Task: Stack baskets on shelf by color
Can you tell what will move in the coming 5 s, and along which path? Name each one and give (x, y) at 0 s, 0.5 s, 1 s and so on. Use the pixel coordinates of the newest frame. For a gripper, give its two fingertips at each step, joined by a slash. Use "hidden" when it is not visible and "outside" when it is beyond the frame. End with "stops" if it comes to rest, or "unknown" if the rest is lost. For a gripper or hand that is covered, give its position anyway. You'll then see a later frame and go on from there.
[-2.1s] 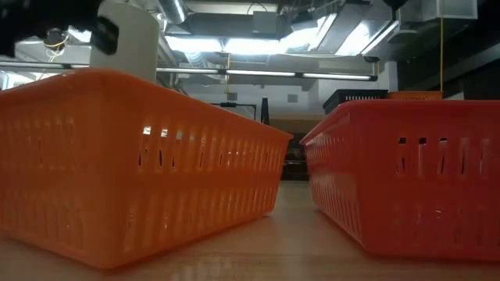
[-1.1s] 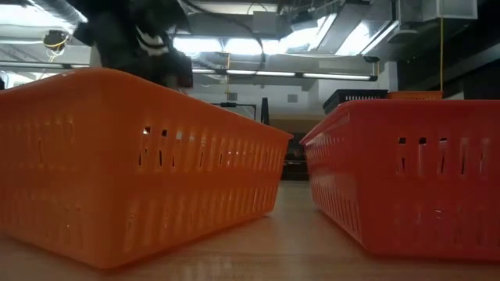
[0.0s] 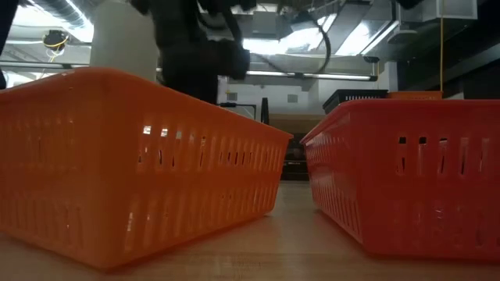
black plastic basket: hidden (328, 173) (344, 173) stops
robot's left gripper: (214, 148)/(214, 148) (314, 135)/(316, 135) (201, 111)/(201, 113) (219, 127)/(220, 127) (202, 170)/(204, 170) (216, 148)/(218, 146) (250, 49)/(249, 44) outside (180, 17)/(179, 14) stops
robot's right gripper: outside/(413, 1) (430, 8)/(415, 17) (431, 10)/(418, 20) (434, 15)/(420, 24) (433, 14)/(419, 23) (434, 14)/(420, 23) (388, 14)/(378, 23) (276, 80)/(273, 82) (213, 129)/(214, 126) (223, 156)/(223, 153) (239, 162)/(237, 158)

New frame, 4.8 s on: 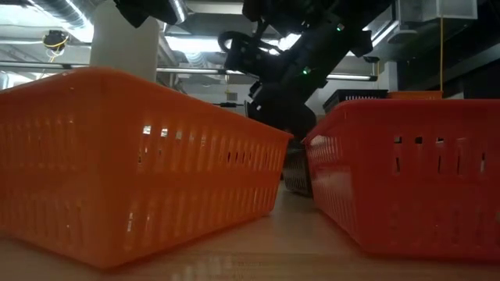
orange plastic basket: hidden hidden hidden hidden (236, 111) (292, 32) (384, 29) (419, 51) (420, 61) (413, 72) (409, 78)
robot's left gripper: (180, 18)/(179, 15) (180, 18)/(179, 15) (180, 18)/(179, 15) (180, 18)/(179, 15) (180, 18)/(179, 16) (180, 19)/(178, 16) (180, 18)/(179, 15) (181, 17)/(179, 15) (181, 17)/(179, 15) (186, 24)/(185, 22) (189, 27)/(188, 25)
robot's right gripper: (230, 159)/(230, 155) (248, 168)/(246, 163) (243, 160)/(240, 156) (262, 174)/(257, 170) (249, 125)/(249, 125) (309, 34)/(308, 34) (388, 19)/(388, 19) (413, 49)/(413, 49) (423, 62)/(423, 62) (413, 72)/(413, 72) (410, 77)/(410, 77)

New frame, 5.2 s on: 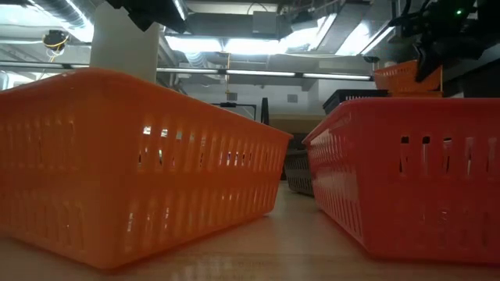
orange plastic basket: (409, 79) (411, 88) (412, 93) (414, 99) stops
robot's left gripper: (189, 27)/(188, 25) (189, 27)/(188, 25) (188, 27)/(188, 25) (188, 27)/(187, 25) (188, 27)/(187, 25) (188, 27)/(187, 25) (188, 27)/(187, 25) (188, 27)/(187, 25) (182, 33)/(180, 30) (42, 99)/(41, 98) (125, 169)/(126, 169)
robot's right gripper: (410, 78)/(410, 78) (409, 82)/(406, 79) (404, 74)/(401, 70) (400, 67)/(398, 63) (391, 67)/(389, 65) (421, 79)/(418, 79) (425, 91)/(424, 88) (428, 91)/(427, 88) (434, 69)/(433, 77) (456, 14)/(446, 30) (450, 12)/(436, 27)

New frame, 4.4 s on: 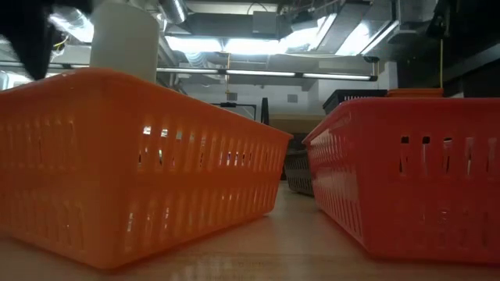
red plastic basket: hidden hidden (259, 172) (259, 172) (259, 172) (259, 172) (262, 151) (275, 109) (285, 101) (294, 96) (297, 99)
robot's left gripper: (50, 81)/(48, 79) (91, 162)/(92, 162) (274, 119)/(276, 117) (176, 77)/(175, 75) (144, 53)/(142, 52) (130, 60)/(128, 59) (148, 60)/(146, 58) stops
robot's right gripper: (454, 22)/(445, 36) (452, 6)/(438, 22) (449, 22)/(436, 36) (406, 57)/(395, 64) (283, 116)/(277, 113) (268, 152)/(264, 147) (269, 168)/(268, 167) (283, 31)/(283, 31) (286, 67)/(286, 67) (297, 93)/(297, 93) (300, 96)/(300, 96)

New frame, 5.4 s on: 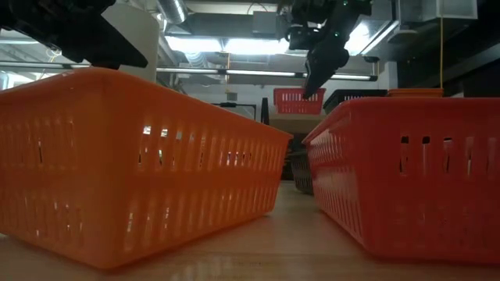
red plastic basket: (421, 175) (421, 175) (421, 175) (421, 175) (421, 175) (421, 175) (422, 174) (424, 175) (419, 132) (342, 2) hidden
robot's right gripper: (301, 96)/(300, 96) (305, 73)/(304, 74) outside (394, 5)/(374, 22) (461, 79)/(429, 94) outside/(456, 79) outside/(467, 182) outside/(478, 213) (472, 219)/(471, 218) outside outside

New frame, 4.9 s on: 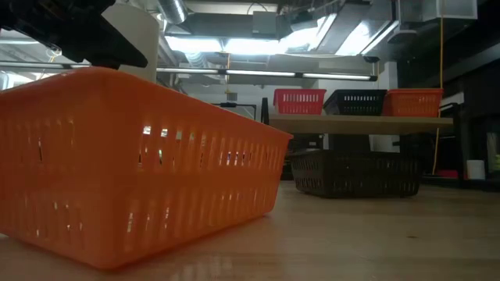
orange plastic basket: (131, 164) (131, 164) (131, 164) (131, 164) (131, 164) (131, 164) (131, 164) (131, 164) (131, 164) (144, 164) (320, 168)
red plastic basket: hidden (297, 16) (298, 62) (298, 79) (301, 90) (300, 99) (300, 99) (300, 99) (300, 99) (300, 99) hidden
robot's left gripper: (149, 59)/(147, 57) (149, 60)/(147, 58) (149, 60)/(147, 59) (149, 59)/(147, 59) (149, 59)/(147, 59) (149, 59)/(147, 59) (147, 58)/(144, 57) (7, 69)/outside outside outside (162, 115)/(162, 115)
robot's right gripper: outside (294, 23)/(294, 23) (296, 59)/(296, 59) (300, 65)/(300, 65) (302, 88)/(302, 89) (304, 71)/(303, 74) (302, 57)/(301, 63) (330, 6)/(323, 19) outside/(371, 4) outside outside

